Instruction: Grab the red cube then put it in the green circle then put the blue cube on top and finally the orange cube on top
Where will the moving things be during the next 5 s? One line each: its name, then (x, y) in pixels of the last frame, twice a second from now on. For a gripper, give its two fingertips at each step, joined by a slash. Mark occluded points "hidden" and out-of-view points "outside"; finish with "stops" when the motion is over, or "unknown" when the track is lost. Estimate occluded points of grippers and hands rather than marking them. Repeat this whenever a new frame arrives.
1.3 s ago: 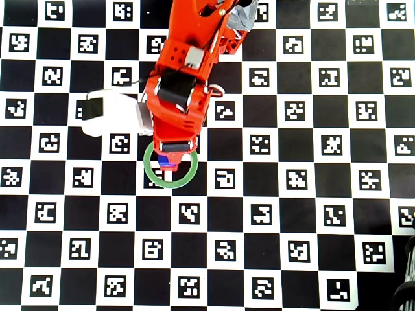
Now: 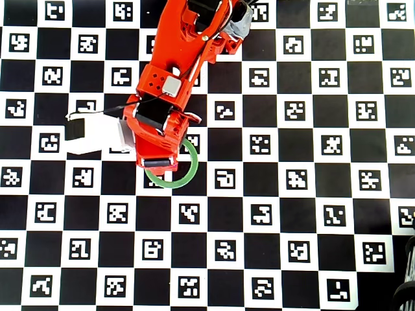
red robot gripper: (161, 152)/(159, 170) (165, 153)/(163, 171) (166, 151)/(163, 169) (166, 148)/(164, 167) (167, 147)/(165, 166) (167, 146)/(165, 169) (167, 146)/(165, 181) (167, 145)/(166, 189) (184, 148)/(185, 175) (201, 151)/(205, 162) (220, 142)/(226, 144)

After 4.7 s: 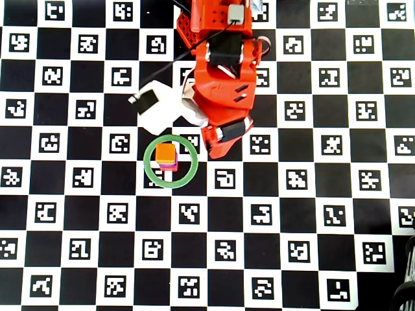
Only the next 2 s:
red robot gripper: (208, 152)/(213, 157) (220, 132)/(228, 133) (217, 118)/(224, 119) (216, 114)/(224, 115) (216, 111)/(223, 112)

